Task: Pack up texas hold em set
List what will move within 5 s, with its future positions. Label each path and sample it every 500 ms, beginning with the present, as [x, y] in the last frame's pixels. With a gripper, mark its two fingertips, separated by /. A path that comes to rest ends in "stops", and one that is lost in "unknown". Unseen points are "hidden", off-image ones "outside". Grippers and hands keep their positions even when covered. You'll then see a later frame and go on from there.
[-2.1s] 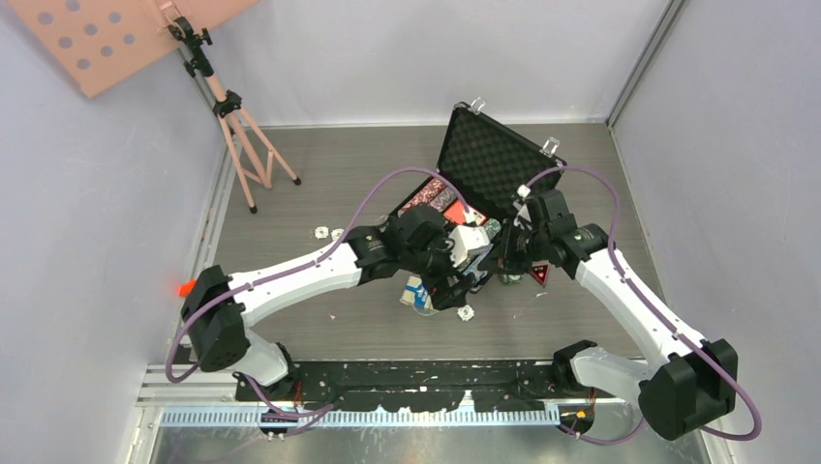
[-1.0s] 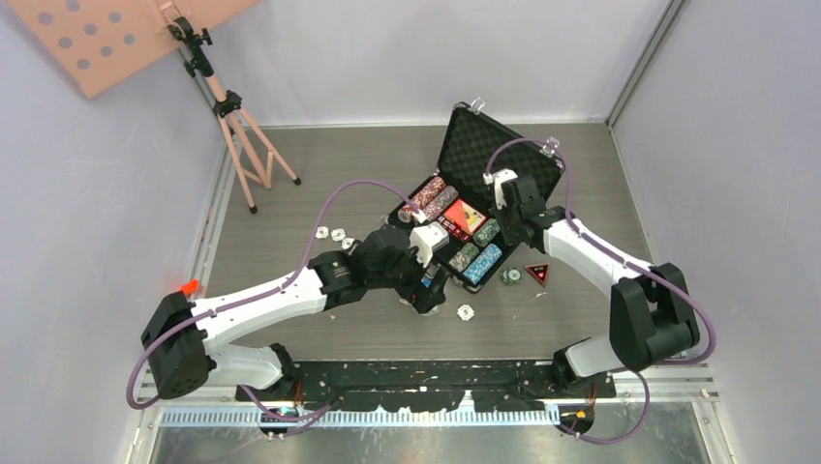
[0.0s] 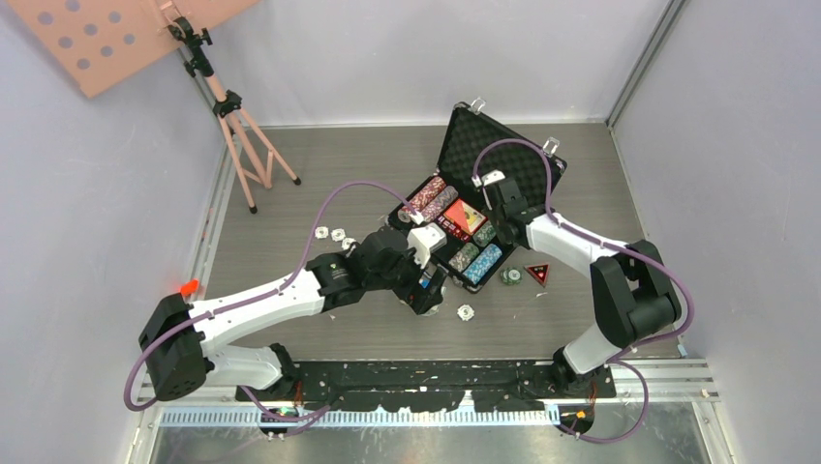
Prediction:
robot's left gripper: [419, 273]/[442, 299] [421, 280]/[443, 303] [455, 285]/[477, 312] [456, 296]/[478, 325] [457, 302]/[475, 323] [461, 307]/[470, 317] [448, 286]/[467, 305] [458, 301]/[479, 327] [458, 303]/[475, 325] [461, 309]/[470, 320] [453, 296]/[461, 306]
robot's right gripper: [509, 231]/[515, 228] [505, 225]/[522, 218] [526, 220]/[562, 229] [569, 228]/[604, 246] [577, 231]/[612, 251] [567, 237]/[602, 255] [528, 257]/[556, 267] [547, 253]/[575, 266] [570, 250]/[597, 265] [565, 250]/[591, 265] [527, 277]/[547, 288]

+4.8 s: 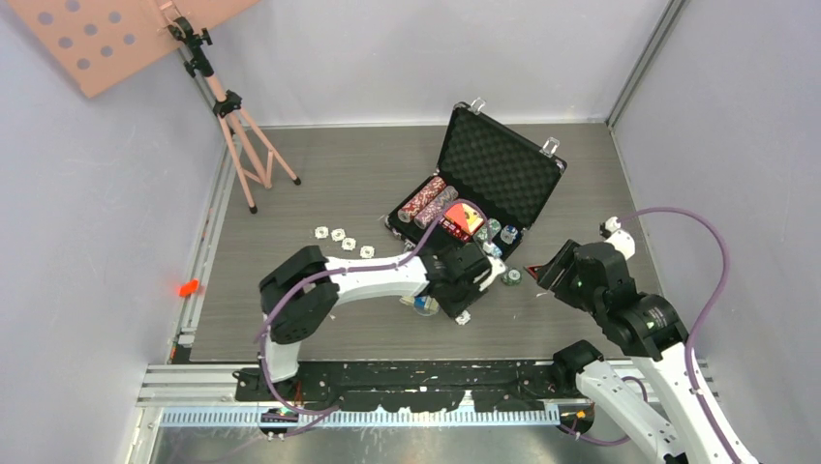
white poker chip: [462, 317] [459, 318] hidden hidden [457, 317] hidden hidden hidden hidden hidden [504, 240]
robot's left gripper: [455, 307]/[459, 313] [457, 293]/[476, 320] [456, 305]/[473, 330] [461, 308]/[468, 320] [460, 299]/[469, 311] [444, 286]/[452, 297] [448, 293]/[453, 306] [451, 293]/[455, 306] [455, 293]/[458, 306] [449, 272]/[463, 307] [410, 254]/[437, 281]
robot's right gripper: [538, 271]/[560, 283] [524, 276]/[544, 287] [559, 263]/[580, 277] [558, 266]/[579, 280] [544, 272]/[564, 286] [486, 299]/[495, 304] [462, 286]/[467, 291] [458, 289]/[463, 294] [456, 293]/[461, 298] [468, 289]/[468, 289] [505, 244]/[505, 244]

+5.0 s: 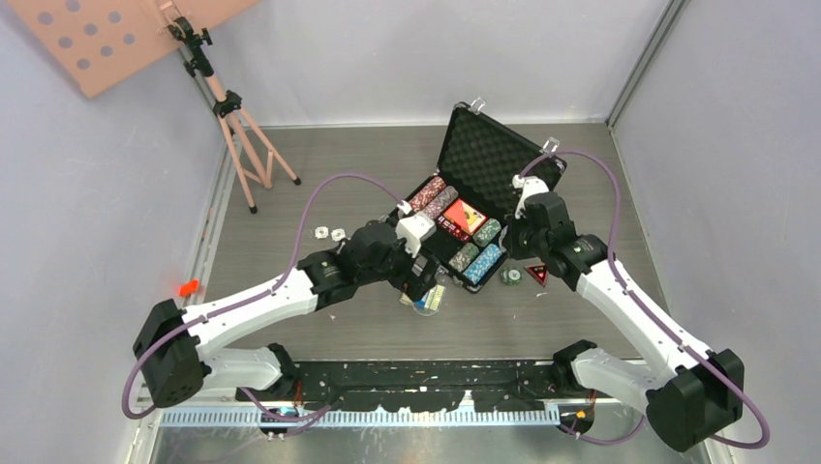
robot's left gripper: [408, 253]/[435, 280] [370, 244]/[404, 258] [363, 242]/[399, 254] [354, 245]/[391, 253] [356, 236]/[385, 240] [363, 243]/[387, 247] [358, 249]/[378, 251] [362, 251]/[374, 252] [351, 241]/[379, 242] [361, 254]/[384, 258] [360, 253]/[380, 257]
robot's right gripper: [505, 243]/[506, 243] [508, 236]/[508, 236] [503, 235]/[511, 231] [503, 232]/[516, 226] [497, 217]/[529, 217] [505, 222]/[538, 225] [504, 223]/[536, 226] [501, 225]/[532, 228] stops

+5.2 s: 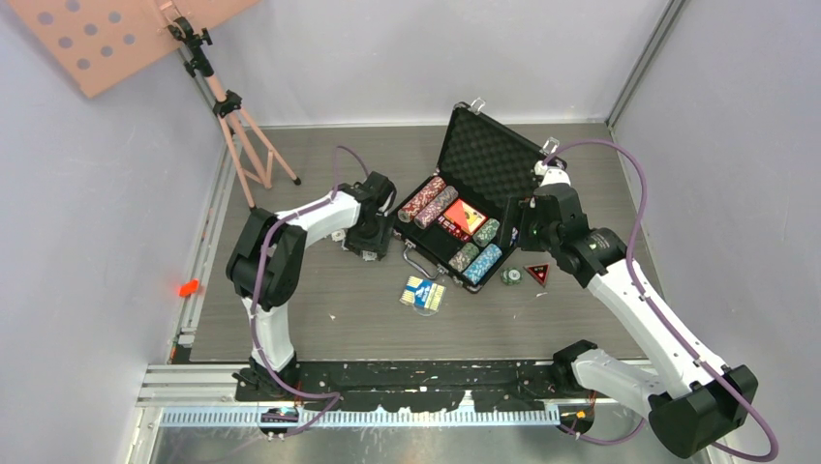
white poker chip: [369, 255] [369, 255] [383, 244] [384, 246] [381, 247] [379, 247] [381, 248] [380, 249] [378, 249] [376, 246] [371, 246]
robot's left gripper: [360, 253]/[380, 257] [363, 253]/[376, 255] [347, 235]/[356, 237] [356, 241]/[387, 249] [372, 242]/[396, 250] [375, 243]/[387, 247] [359, 236]/[383, 243] [368, 245]/[391, 253] [372, 244]/[391, 252] [375, 244]/[386, 249] [348, 240]/[371, 245]

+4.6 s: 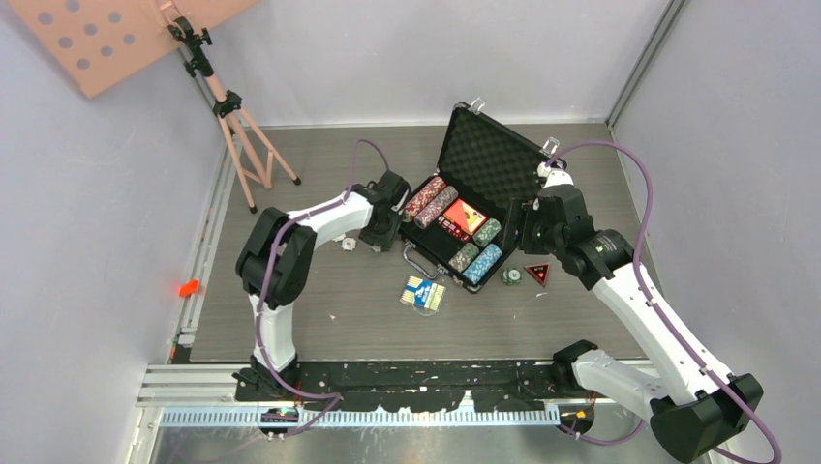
white poker chip: [376, 246] [370, 246] [368, 246] [363, 242] [359, 238] hidden hidden hidden hidden hidden hidden
robot's left gripper: [373, 244]/[384, 248] [349, 239]/[373, 245] [361, 242]/[382, 248] [365, 241]/[377, 244] [355, 232]/[368, 236] [341, 231]/[354, 233] [342, 241]/[358, 243] [341, 241]/[358, 243] [341, 241]/[355, 242] [343, 242]/[357, 244] [350, 251]/[365, 254]

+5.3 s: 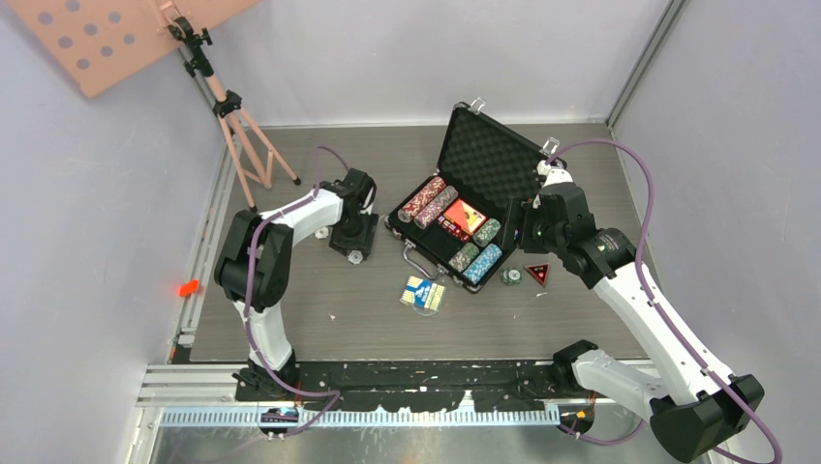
white poker chip: [355, 256] [355, 256] [355, 256] [368, 255] [390, 265] hidden hidden hidden hidden [443, 256] [486, 244]
robot's left gripper: [347, 253]/[366, 257] [351, 255]/[365, 258] [351, 255]/[365, 258] [364, 255]/[377, 261] [395, 259]/[406, 268] [406, 267]/[415, 278] [412, 264]/[420, 276] [417, 261]/[424, 274] [418, 262]/[425, 274] [406, 248]/[426, 277] [346, 229]/[381, 238]
robot's right gripper: [499, 234]/[530, 236] [499, 234]/[530, 236] [496, 236]/[526, 237] [479, 244]/[501, 247] [453, 246]/[464, 255] [439, 254]/[446, 263] [428, 259]/[434, 267] [423, 264]/[429, 271] [422, 267]/[423, 268] [435, 261]/[436, 261] [500, 235]/[500, 235]

